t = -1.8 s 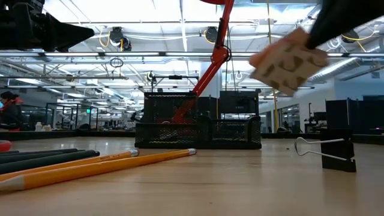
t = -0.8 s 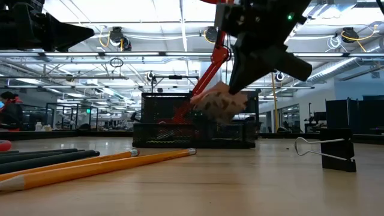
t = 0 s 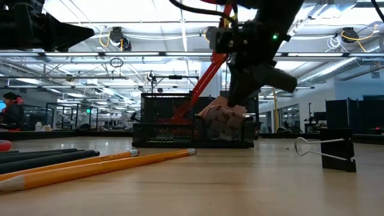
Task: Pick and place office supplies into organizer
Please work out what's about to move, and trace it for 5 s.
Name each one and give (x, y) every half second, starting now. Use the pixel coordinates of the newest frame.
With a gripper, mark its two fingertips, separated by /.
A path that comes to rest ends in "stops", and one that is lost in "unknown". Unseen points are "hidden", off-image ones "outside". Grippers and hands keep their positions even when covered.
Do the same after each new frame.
pink sticky note pad: (223, 118) (230, 131) stops
black binder clip: (331, 150) (331, 150) (331, 150) (331, 150) (331, 150) (331, 150) (331, 149) (331, 148) (290, 95) (216, 35) (175, 84)
robot's right gripper: (229, 113)/(229, 113) (234, 135)/(232, 133) (224, 111)/(220, 106) (251, 74)/(244, 81) (287, 88)/(279, 99) (290, 122)/(283, 130) (318, 164)/(304, 166) (324, 181)/(315, 180) (293, 121)/(287, 124) (209, 44)/(208, 48) (170, 97)/(170, 95)

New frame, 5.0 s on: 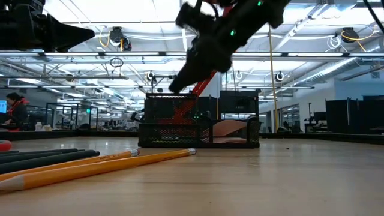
black binder clip: (175, 84) (174, 115) (173, 123) (172, 131) stops
robot's left gripper: (95, 34)/(94, 33) (95, 35)/(95, 34) (95, 35)/(95, 34) (95, 34)/(94, 34) (104, 46)/(104, 45) (134, 57)/(133, 55) (172, 15)/(173, 11) (195, 13)/(199, 8) (181, 55)/(185, 52) (182, 108)/(186, 106) (190, 129)/(200, 127)
robot's right gripper: (170, 97)/(170, 95) (165, 127)/(165, 124) (164, 127)/(165, 123) (168, 44)/(169, 44) (222, 60)/(222, 60) (268, 81)/(267, 81) (296, 76)/(296, 76) (316, 47)/(316, 47) (313, 59)/(313, 59) (324, 47)/(324, 47) (324, 48)/(324, 48)

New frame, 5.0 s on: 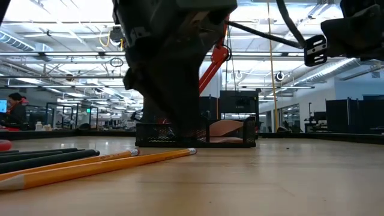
yellow pencil: (96, 169) (96, 169) (96, 169) (107, 167) (135, 162) (163, 158) (161, 155) (158, 151) (156, 149) (156, 149) (160, 152)
yellow pencil: (67, 165) (67, 165) (67, 165) (64, 163) (56, 157) (48, 152) stops
black pen: (48, 161) (48, 161) (48, 161) (45, 159) (39, 153) (32, 148) stops
black pen: (37, 157) (37, 157) (37, 157) (36, 155) (33, 150) (30, 145) stops
robot's left gripper: (190, 129)/(200, 127) (182, 133)/(201, 130) (172, 149)/(187, 152) (174, 162)/(185, 169) (190, 165)/(191, 165) (227, 151)/(228, 152) (272, 74)/(273, 74) (212, 99)/(214, 98) (206, 131)/(211, 133) (190, 151)/(192, 155) (179, 171)/(178, 175)
robot's right gripper: (324, 48)/(324, 48) (324, 48)/(324, 48) (323, 49)/(323, 49) (323, 50)/(323, 50) (323, 51)/(323, 51) (323, 52)/(323, 52) (323, 54)/(323, 54) (323, 56)/(323, 56) (318, 59)/(318, 59) stops

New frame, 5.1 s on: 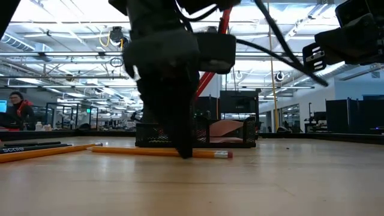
yellow pencil: (161, 152) (183, 148) (206, 144) (227, 144) (190, 147) stops
robot's left gripper: (174, 174)/(172, 177) (180, 181)/(176, 185) (221, 170)/(220, 172) (269, 110)/(268, 110) (274, 34)/(274, 32) (113, 62)/(113, 62) (10, 106)/(8, 107) (24, 100)/(6, 103) (15, 100)/outside outside outside
robot's right gripper: (318, 60)/(317, 61) (318, 60)/(317, 61) (318, 60)/(317, 60) (318, 61)/(317, 62) (317, 63)/(317, 63) (317, 64)/(317, 64) (317, 64)/(317, 64) (317, 65)/(317, 65) (317, 66)/(317, 66) (312, 68)/(312, 68) (312, 68)/(312, 68)

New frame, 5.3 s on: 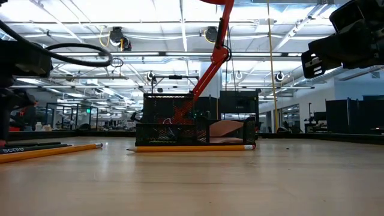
red-handled scissors: (1, 143) (14, 114) (94, 59) (153, 39) (172, 70) (177, 93) (179, 102) stops
robot's left gripper: outside (33, 115)/(31, 115) (121, 14)/(121, 14) (163, 10)/(164, 11) (189, 44)/(189, 46) (202, 68)/(202, 70) (206, 79)/(205, 80) (203, 72)/(199, 83) (186, 18)/(185, 30) outside outside

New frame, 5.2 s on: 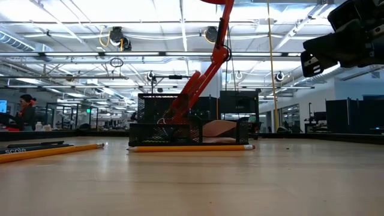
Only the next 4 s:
yellow pencil: (50, 152) (50, 152) (50, 152) (61, 153) (108, 156) stops
black pen: (34, 149) (34, 149) (34, 149) (37, 151) (49, 158) stops
robot's left gripper: outside (112, 60)/(114, 53) outside outside outside outside (19, 113)/outside (76, 114)/(62, 119) (66, 135)/(49, 140)
robot's right gripper: (307, 66)/(306, 66) (309, 80)/(309, 80) (310, 82)/(310, 82) (308, 76)/(308, 76) stops

